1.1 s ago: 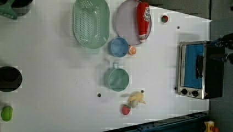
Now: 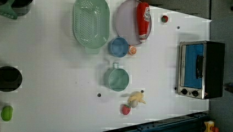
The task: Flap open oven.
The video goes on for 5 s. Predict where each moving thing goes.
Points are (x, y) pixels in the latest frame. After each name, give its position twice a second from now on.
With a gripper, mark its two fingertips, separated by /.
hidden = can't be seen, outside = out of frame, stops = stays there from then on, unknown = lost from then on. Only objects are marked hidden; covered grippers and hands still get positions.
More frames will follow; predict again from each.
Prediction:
blue oven door with black handle: (193, 66) (193, 66) (193, 66) (193, 66) (193, 66) (191, 66) (189, 66) (184, 66) (176, 65) (174, 65) (174, 65)
robot gripper: (225, 90)/(225, 85) (215, 81)/(214, 79) (215, 73)/(214, 71) (210, 69)/(210, 67) (200, 70)/(200, 68) (196, 69)/(196, 67) (192, 69)/(192, 66) (184, 68)/(184, 66) (170, 68)/(170, 65) (165, 67)/(165, 64) (181, 59)/(181, 56)

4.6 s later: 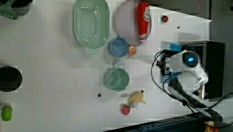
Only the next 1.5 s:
robot gripper: (165, 66)/(165, 63) (187, 56)/(188, 53) (226, 66)/(224, 61) (227, 68)/(225, 64)

